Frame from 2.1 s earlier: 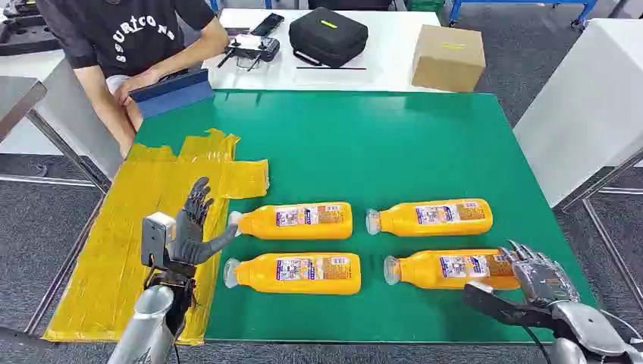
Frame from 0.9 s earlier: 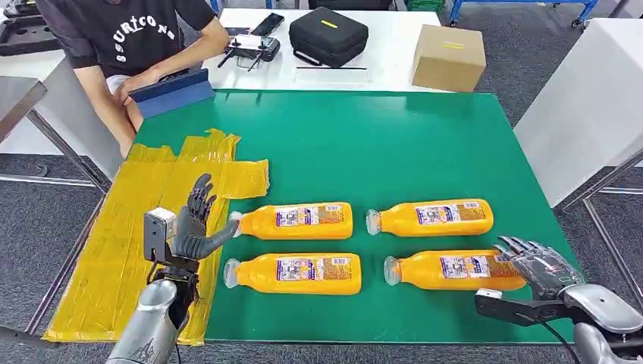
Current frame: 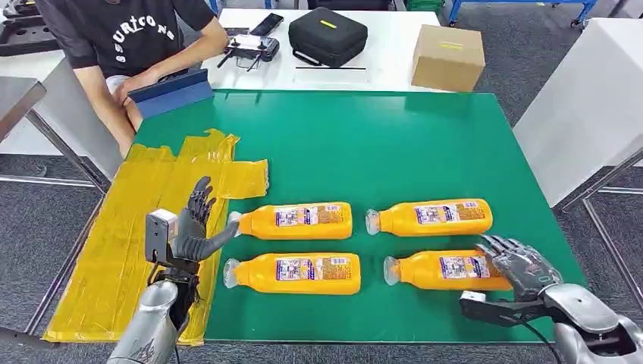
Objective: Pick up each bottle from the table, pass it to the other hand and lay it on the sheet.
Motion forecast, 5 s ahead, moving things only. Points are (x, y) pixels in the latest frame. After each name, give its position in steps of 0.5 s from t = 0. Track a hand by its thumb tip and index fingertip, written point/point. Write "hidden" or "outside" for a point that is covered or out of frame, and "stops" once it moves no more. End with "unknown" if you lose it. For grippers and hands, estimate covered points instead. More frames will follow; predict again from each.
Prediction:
orange juice bottle: (458, 269) (458, 269) (458, 269) (458, 269) (458, 269) (457, 267) (448, 265) (434, 261) (438, 242) (444, 230) (452, 187)
left robot hand: (237, 224)/(208, 177) (238, 225)/(209, 178) (239, 225)/(209, 179) (240, 225)/(211, 179) (240, 226)/(212, 179) (241, 225)/(213, 179) (241, 226)/(213, 179) (240, 226)/(212, 180) (240, 225)/(211, 179) (240, 225)/(211, 179) (254, 231)/(226, 179)
right robot hand: (490, 294)/(476, 245) (470, 294)/(452, 247) (463, 293)/(444, 247) (471, 291)/(457, 243) (480, 291)/(470, 240) (480, 291)/(474, 245) (474, 289)/(467, 243) (463, 288)/(452, 237) (466, 268)/(460, 218) (470, 261)/(469, 210) (434, 221)/(470, 186)

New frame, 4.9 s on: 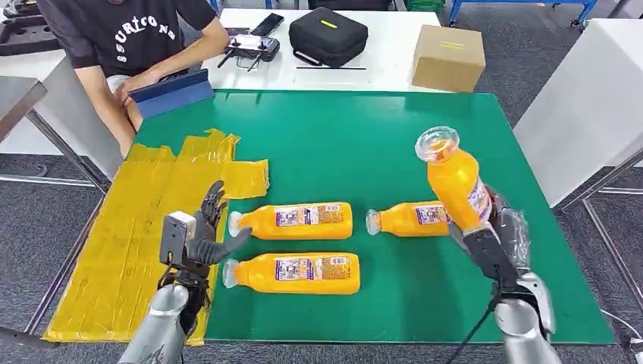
orange juice bottle: (464, 193) (401, 164) (337, 163) (292, 179) (245, 196) (242, 198) (237, 198) (234, 196) (227, 192) (221, 190) (215, 188)
left robot hand: (250, 230)/(221, 181) (271, 232)/(245, 171) (285, 228)/(262, 158) (281, 225)/(249, 154) (270, 211)/(240, 140) (267, 211)/(238, 141) (260, 210)/(247, 156) (255, 208)/(247, 169) (248, 204)/(242, 169) (239, 189)/(234, 162) (233, 185)/(226, 159)
right robot hand: (450, 225)/(484, 187) (370, 202)/(414, 181) (313, 206)/(353, 177) (285, 226)/(313, 181) (256, 237)/(271, 186) (255, 237)/(270, 184) (256, 237)/(268, 185) (255, 238)/(266, 186) (251, 242)/(263, 190) (246, 252)/(261, 181) (245, 243)/(266, 169)

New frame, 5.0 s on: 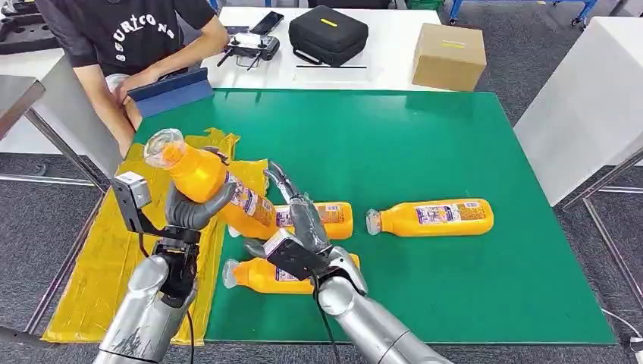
orange juice bottle: (215, 188) (178, 175) (151, 169) (143, 178) (158, 171) (169, 164) (170, 159) stops
left robot hand: (233, 185)/(226, 159) (209, 175)/(180, 145) (180, 173)/(140, 140) (169, 190)/(154, 147) (185, 187)/(168, 150) (202, 191)/(180, 155) (219, 219)/(188, 170) (228, 222)/(194, 168) (235, 217)/(199, 162) (237, 216)/(200, 163) (236, 222)/(199, 167)
right robot hand: (245, 243)/(266, 169) (274, 222)/(303, 151) (319, 229)/(348, 165) (354, 238)/(370, 180) (374, 236)/(381, 176) (403, 236)/(400, 175) (467, 242)/(453, 184) (487, 247)/(470, 190) (495, 251)/(478, 195) (479, 253)/(463, 200) (458, 255)/(444, 203)

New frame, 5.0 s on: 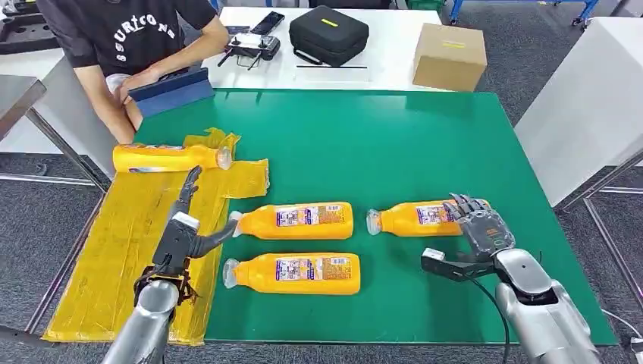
orange juice bottle: (432, 218) (431, 217) (431, 218) (431, 218) (431, 218) (431, 217) (434, 214) (439, 213) (425, 189) (390, 176) (343, 172)
left robot hand: (236, 222)/(199, 167) (235, 226)/(199, 172) (236, 232)/(199, 178) (236, 232)/(198, 179) (235, 232)/(197, 180) (234, 233)/(196, 180) (233, 232)/(194, 179) (232, 229)/(191, 172) (231, 233)/(190, 175) (239, 232)/(199, 171) (252, 228)/(215, 162)
right robot hand: (458, 255)/(444, 203) (454, 252)/(444, 202) (464, 241)/(469, 190) (459, 240)/(459, 189) (453, 239)/(449, 188) (453, 235)/(450, 189) (456, 232)/(457, 193) (460, 233)/(465, 195) (450, 219)/(454, 175) (403, 214)/(418, 173) (332, 216)/(365, 183)

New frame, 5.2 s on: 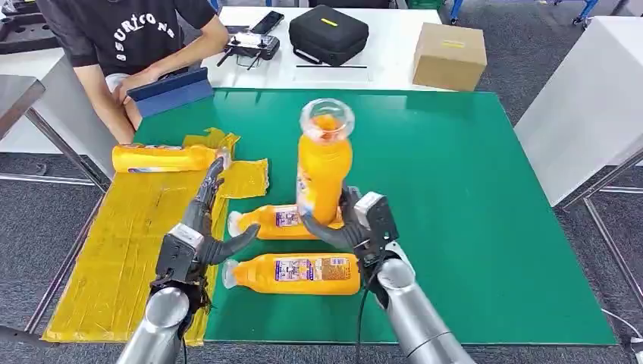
orange juice bottle: (323, 171) (265, 187) (262, 188) (283, 175) (314, 152) (295, 153) (274, 160) (263, 167) (265, 166) (266, 167) (254, 161)
left robot hand: (257, 226)/(221, 158) (249, 217)/(210, 149) (248, 215)/(212, 148) (253, 216)/(223, 147) (259, 220)/(233, 149) (270, 214)/(245, 147) (281, 206)/(259, 138) (288, 200)/(272, 129) (296, 192)/(278, 125) (293, 189)/(279, 131) (282, 181)/(277, 147)
right robot hand: (303, 216)/(345, 187) (259, 236)/(291, 192) (258, 235)/(289, 191) (276, 220)/(308, 180) (303, 194)/(339, 158) (295, 192)/(322, 149) (283, 203)/(302, 152) (276, 215)/(292, 159) (275, 214)/(294, 162) (271, 213)/(294, 165) (269, 210)/(292, 161)

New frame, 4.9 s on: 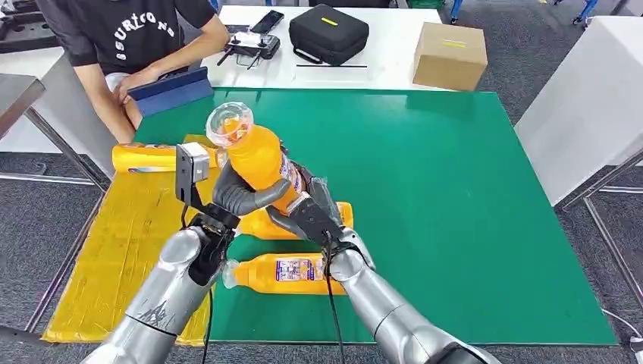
orange juice bottle: (259, 162) (232, 156) (204, 150) (185, 159) (167, 172) (173, 184) (191, 194) stops
left robot hand: (287, 183)/(282, 147) (263, 174)/(255, 147) (238, 165)/(228, 148) (210, 172)/(199, 149) (181, 183)/(168, 150) (186, 194)/(171, 157) (210, 201)/(183, 162) (217, 214)/(189, 173) (230, 223)/(199, 171) (243, 228)/(210, 171) (246, 230)/(212, 172)
right robot hand: (268, 208)/(290, 161) (274, 216)/(297, 160) (279, 225)/(304, 159) (302, 229)/(323, 161) (329, 232)/(344, 164) (335, 236)/(345, 168) (335, 242)/(336, 176) (349, 249)/(338, 188) (366, 242)/(352, 184) (374, 241)/(359, 186) (365, 246)/(350, 192)

